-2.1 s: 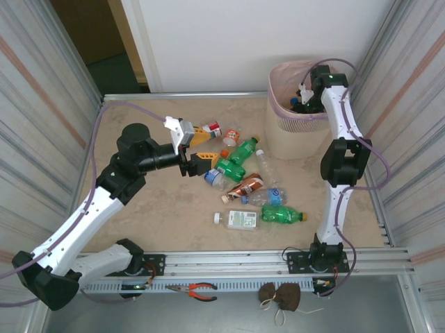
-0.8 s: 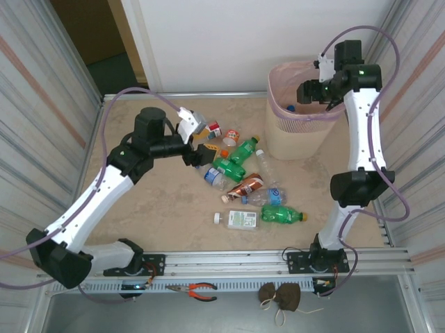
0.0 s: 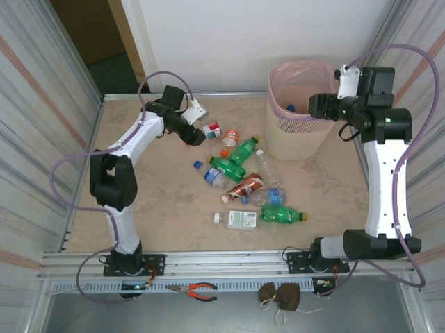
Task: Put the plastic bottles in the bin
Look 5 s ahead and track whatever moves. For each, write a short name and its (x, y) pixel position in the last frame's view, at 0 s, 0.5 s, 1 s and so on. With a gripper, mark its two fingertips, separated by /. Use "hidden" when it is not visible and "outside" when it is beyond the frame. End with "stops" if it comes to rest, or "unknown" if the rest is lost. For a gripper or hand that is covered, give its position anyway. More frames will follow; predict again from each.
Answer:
clear bottle with red label: (207, 132) (207, 132) (207, 132) (206, 132) (206, 120) (206, 99) (222, 103) (232, 109) stops
robot's left gripper: (192, 129)/(202, 139) (185, 133)/(193, 143) (187, 141)/(193, 149) (189, 144)/(192, 148) (190, 135)/(193, 139) (197, 124)/(201, 128) (217, 131)/(218, 137) (228, 138)/(227, 145) stops
robot's right gripper: (314, 103)/(335, 102) (312, 108)/(333, 107) (311, 108)/(331, 108) (311, 107)/(331, 107) (305, 107)/(323, 107) (272, 108)/(285, 104) (248, 108)/(260, 97) (244, 104)/(257, 90) (237, 99)/(248, 83) (234, 100)/(243, 85) (234, 98)/(241, 86)

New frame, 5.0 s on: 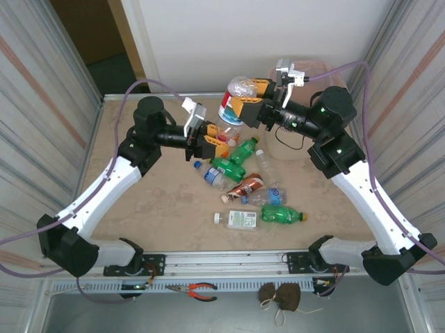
clear bottle with red label: (234, 110) (267, 86) (301, 74) (320, 86) (318, 103) (316, 112) (315, 113) (316, 113) (316, 113) hidden hidden
robot's left gripper: (229, 140)/(228, 148) (215, 132)/(216, 148) (211, 133)/(214, 149) (211, 136)/(214, 151) (210, 136)/(214, 151) (210, 136)/(214, 151) (210, 135)/(214, 150) (206, 134)/(213, 143) (190, 142)/(202, 139) (186, 165)/(195, 156) (192, 169)/(199, 161)
robot's right gripper: (234, 98)/(241, 86) (250, 83)/(261, 73) (303, 53)/(319, 51) (318, 65)/(333, 64) (311, 93)/(324, 93) (308, 108)/(322, 108) (308, 102)/(325, 102) (311, 85)/(332, 85) (306, 86)/(327, 85) (304, 103)/(325, 103) (288, 121)/(308, 118)

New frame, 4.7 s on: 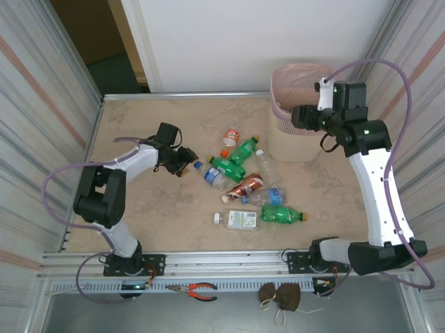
clear bottle with dark blue label: (213, 176) (213, 176) (213, 176) (210, 172) (204, 158) (204, 152) (207, 147) (209, 143) (210, 142) (212, 140) (236, 113)
robot's left gripper: (189, 170)/(197, 162) (194, 167)/(201, 159) (197, 167)/(202, 160) (197, 165)/(200, 160) (190, 142)/(194, 139) (192, 117)/(195, 117) (195, 111)/(198, 115) (200, 115)/(202, 119) (201, 115)/(203, 119) (202, 113)/(204, 118) (186, 108)/(194, 120)
robot's right gripper: (297, 112)/(317, 111) (286, 123)/(306, 120) (287, 124)/(307, 121) (289, 124)/(309, 121) (284, 123)/(303, 120) (258, 124)/(273, 115) (220, 134)/(232, 119) (198, 134)/(210, 118) (198, 140)/(207, 125) (200, 138)/(207, 126) (228, 109)/(238, 102)

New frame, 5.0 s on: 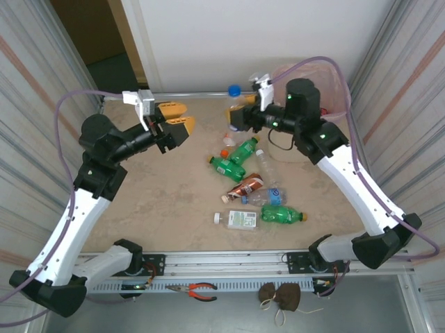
clear bottle with dark blue label: (236, 113) (305, 78) (301, 86) (297, 95) (296, 103) (300, 103) stops
robot's left gripper: (186, 108)/(194, 120) (186, 111)/(194, 122) (187, 113)/(195, 123) (188, 117)/(196, 126) (188, 118)/(196, 126) (188, 117)/(197, 125) (196, 126)/(205, 129) (199, 140)/(208, 138) (200, 154)/(206, 147) (204, 164)/(210, 154) (209, 161)/(213, 152)
robot's right gripper: (227, 110)/(237, 102) (305, 62)/(315, 67) (317, 72)/(318, 84) (301, 86)/(299, 99) (301, 84)/(298, 104) (313, 73)/(310, 96) (318, 57)/(322, 80) (325, 72)/(337, 89) (326, 87)/(339, 103) (330, 88)/(343, 104) (331, 88)/(345, 105)

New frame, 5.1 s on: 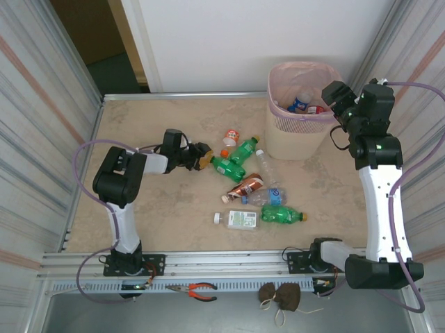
green bottle with yellow cap: (228, 169) (227, 169) (227, 169) (227, 169) (221, 157) (216, 142) (218, 140) (219, 142) (220, 142) (242, 117) (268, 98)
robot's left gripper: (209, 160)/(213, 152) (210, 159)/(213, 152) (213, 158)/(216, 151) (213, 157)/(215, 152) (204, 139)/(206, 136) (203, 113)/(206, 114) (209, 115)/(210, 119) (210, 116)/(210, 122) (210, 116)/(210, 122) (195, 107)/(200, 119) (192, 109)/(198, 121)
robot's right gripper: (332, 88)/(345, 105) (333, 89)/(346, 105) (335, 89)/(348, 105) (336, 89)/(349, 105) (334, 89)/(348, 104) (283, 102)/(296, 99) (233, 142)/(242, 121) (215, 153)/(222, 130) (214, 148)/(219, 130) (227, 127)/(235, 113) (285, 72)/(298, 70)

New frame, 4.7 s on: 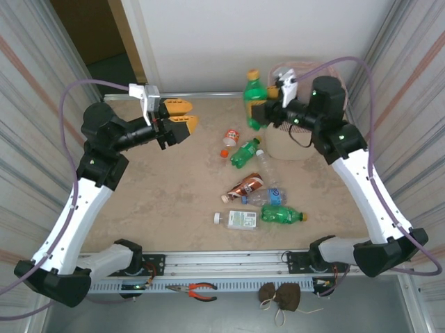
green bottle with yellow cap: (255, 101) (277, 96) (298, 92) (287, 103) (284, 106) (283, 106) (283, 107) (283, 107) (283, 107) (283, 107) hidden
clear bottle with orange label: (231, 138) (231, 138) (231, 138) (231, 138) (231, 138) (231, 138) (231, 138) (231, 138) (231, 138) (232, 138) (238, 128)
robot's left gripper: (191, 107)/(197, 119) (192, 110)/(198, 121) (194, 114)/(199, 124) (194, 115)/(199, 125) (197, 114)/(202, 123) (203, 118)/(208, 124) (216, 128)/(224, 131) (220, 148)/(229, 151) (221, 151)/(229, 153) (221, 154)/(227, 156) (218, 146)/(223, 148)
robot's right gripper: (249, 103)/(260, 93) (298, 67)/(312, 66) (292, 86)/(304, 87) (278, 106)/(287, 108) (272, 109)/(287, 113) (276, 94)/(290, 99) (290, 84)/(307, 88) (297, 98)/(315, 102) (298, 101)/(316, 104) (298, 103)/(316, 106) (296, 108)/(312, 112)

